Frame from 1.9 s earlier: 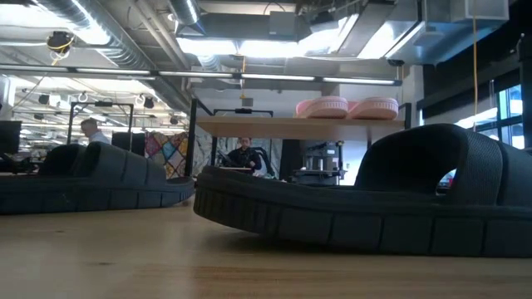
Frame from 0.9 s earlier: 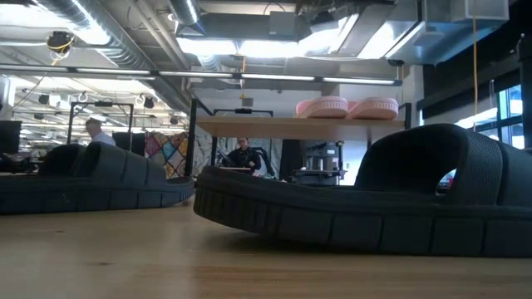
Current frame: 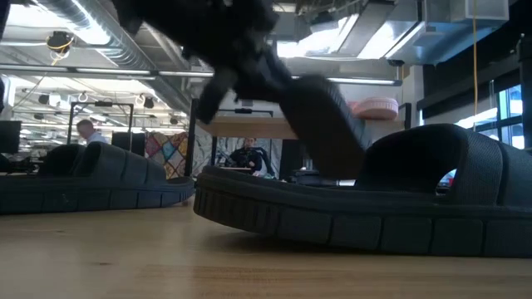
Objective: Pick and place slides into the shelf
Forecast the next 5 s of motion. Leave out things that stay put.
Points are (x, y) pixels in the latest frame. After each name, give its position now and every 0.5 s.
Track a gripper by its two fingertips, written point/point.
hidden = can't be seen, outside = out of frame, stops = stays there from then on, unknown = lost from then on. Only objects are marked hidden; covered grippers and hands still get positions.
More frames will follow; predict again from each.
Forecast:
black slide sandal: (326, 130) (337, 158) (343, 168) (346, 170) (346, 170) (347, 170) (348, 169) (351, 169) (358, 166) stops
robot's left gripper: (302, 102)/(300, 107) (329, 143)/(329, 148) (344, 158)/(344, 164) (344, 161)/(345, 168) (344, 161)/(345, 168) (344, 161)/(346, 168) (347, 158)/(348, 165) (348, 157)/(349, 165) (353, 154)/(355, 161) stops
robot's right gripper: outside outside outside outside outside (433, 21)/(415, 41) (403, 118)/(387, 104) (413, 137)/(404, 123) (389, 144)/(381, 126) (382, 146)/(372, 129) (378, 150)/(369, 135)

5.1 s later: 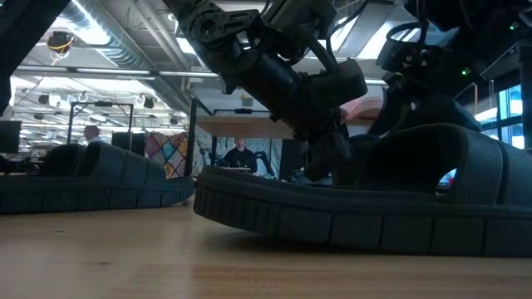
black slide sandal: (360, 164) (360, 164) (361, 165) (363, 166) (363, 170) (363, 174) (362, 177) (361, 180) stops
robot's left gripper: (354, 151)/(357, 158) (354, 151)/(356, 158) (360, 144)/(364, 155) (338, 139)/(343, 159) (318, 78)/(314, 70) (258, 33)/(252, 20) (241, 43)/(239, 35) stops
robot's right gripper: (377, 150)/(369, 137) (375, 149)/(372, 145) (375, 149)/(373, 146) (378, 151)/(376, 148) (383, 156)/(379, 152) (379, 159)/(376, 156) (379, 180)/(375, 177) (385, 188)/(378, 183) (385, 189)/(377, 182) (387, 191)/(375, 181) (374, 160)/(367, 153)

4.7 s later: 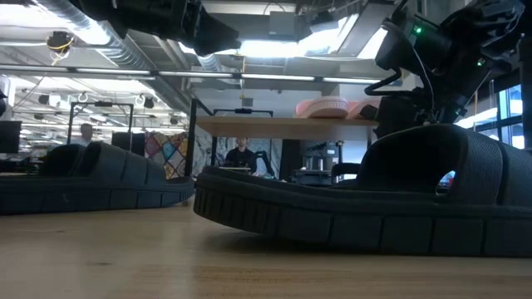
robot's left gripper: (240, 45)/(238, 37) (240, 45)/(238, 37) (239, 51)/(236, 42) (239, 51)/(236, 42) (239, 51)/(236, 42) (239, 51)/(236, 42) (239, 50)/(236, 40) (244, 33)/(236, 15) (240, 5)/outside outside outside
robot's right gripper: (391, 192)/(376, 180) (380, 140)/(372, 146) (369, 169)/(365, 173) (362, 179)/(363, 181) (367, 184)/(368, 185) (365, 180)/(366, 181) (363, 129)/(363, 136) (416, 7)/(410, 43) outside (515, 134)/(523, 175) (487, 142)/(498, 179)

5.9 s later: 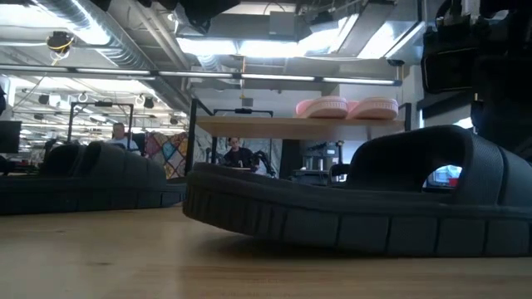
black slide sandal: (382, 200) (371, 201) (367, 200) (384, 131) (368, 16) (356, 7) (343, 2) (312, 2) (312, 3) (312, 4) (307, 27)
robot's left gripper: outside outside outside outside outside outside/(239, 19) outside/(242, 21) outside/(250, 16) outside/(253, 2) outside/(253, 0) (252, 1)/(251, 8)
robot's right gripper: (489, 165)/(489, 166) (482, 129)/(482, 134) (473, 127)/(473, 127) (456, 37)/(456, 37) outside outside outside outside outside outside outside

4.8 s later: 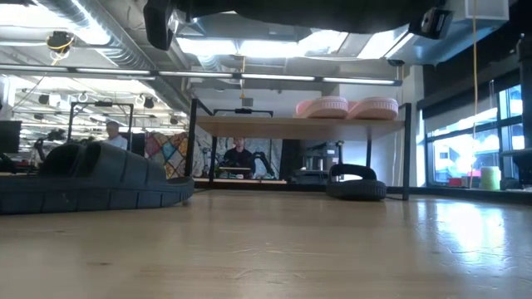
black slide sandal: (312, 4) (301, 61) (289, 117) (276, 153) (277, 161) (280, 166) (283, 166) (285, 164) stops
robot's left gripper: outside/(253, 1) (243, 24)/(243, 28) (237, 99)/(236, 103) (234, 134)/(233, 139) (243, 158)/(243, 163) (252, 161)/(252, 169) (259, 157)/(259, 165) (262, 155)/(263, 163) (264, 154)/(265, 161) (265, 154)/(266, 161) (272, 149)/(274, 156)
robot's right gripper: outside outside outside outside outside outside/(395, 2) (389, 43)/(372, 68) (335, 110)/(328, 104) (305, 126)/(303, 117) (286, 142)/(286, 130) (284, 146)/(285, 137)

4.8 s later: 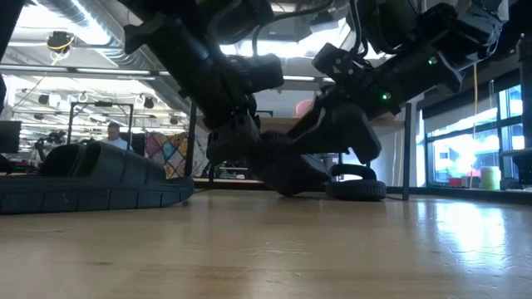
black slide sandal: (288, 164) (290, 163) (290, 163) (287, 163) (293, 170) (303, 178) (307, 180) (309, 179) (310, 179) stops
robot's left gripper: (266, 153)/(267, 160) (272, 149)/(274, 155) (272, 148)/(274, 156) (271, 106)/(275, 113) (267, 72)/(271, 72) (266, 76)/(271, 77) stops
robot's right gripper: (286, 148)/(286, 136) (285, 145)/(285, 139) (285, 144)/(285, 140) (286, 146)/(286, 142) (301, 172)/(297, 166) (322, 192)/(317, 185) (324, 189)/(318, 181) (324, 185)/(319, 176) (324, 183)/(319, 174) (326, 187)/(315, 171) (327, 189)/(315, 169)

